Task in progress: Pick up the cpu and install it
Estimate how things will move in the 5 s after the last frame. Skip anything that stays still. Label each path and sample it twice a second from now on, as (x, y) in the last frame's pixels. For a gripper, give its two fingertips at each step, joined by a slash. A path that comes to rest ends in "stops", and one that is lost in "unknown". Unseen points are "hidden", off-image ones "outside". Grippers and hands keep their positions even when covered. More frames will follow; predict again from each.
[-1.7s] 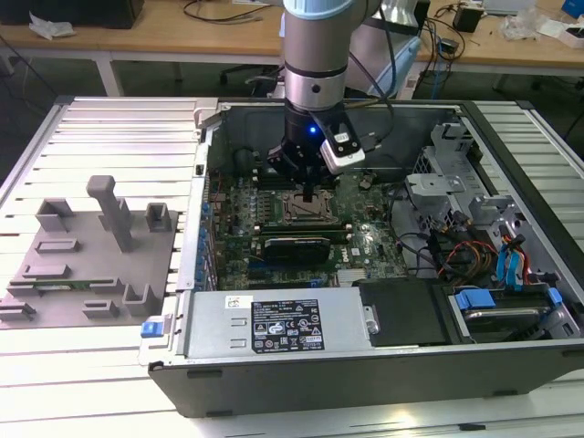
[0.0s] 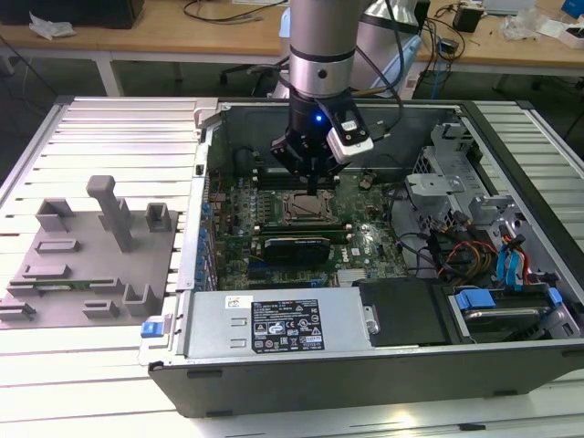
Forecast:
gripper: (312, 194)/(311, 194) (312, 194)/(312, 194) (312, 194)/(312, 194) (313, 194)/(312, 194) (314, 205)/(314, 205) (315, 207)/(314, 207) (310, 208)/(310, 208) (305, 210)/(305, 210) (303, 212)/(302, 212) (296, 213)/(296, 213) (293, 217)/(293, 217)

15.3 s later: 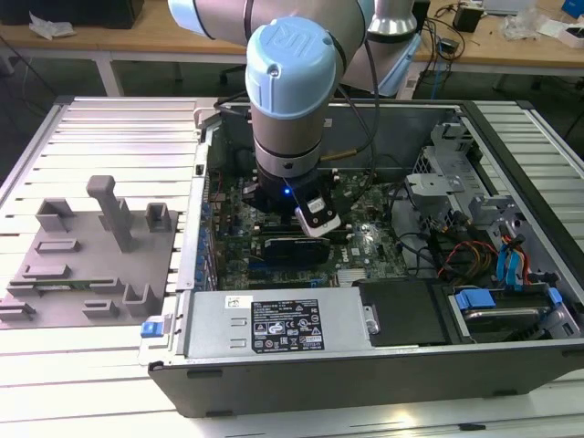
gripper: (286, 220)/(286, 220) (286, 221)/(286, 221) (286, 220)/(286, 220) (285, 220)/(285, 220) (284, 220)/(283, 220) (282, 221)/(282, 221) (283, 223)/(282, 223) (283, 217)/(283, 217) (286, 222)/(286, 222) (298, 221)/(298, 221) (303, 212)/(303, 212)

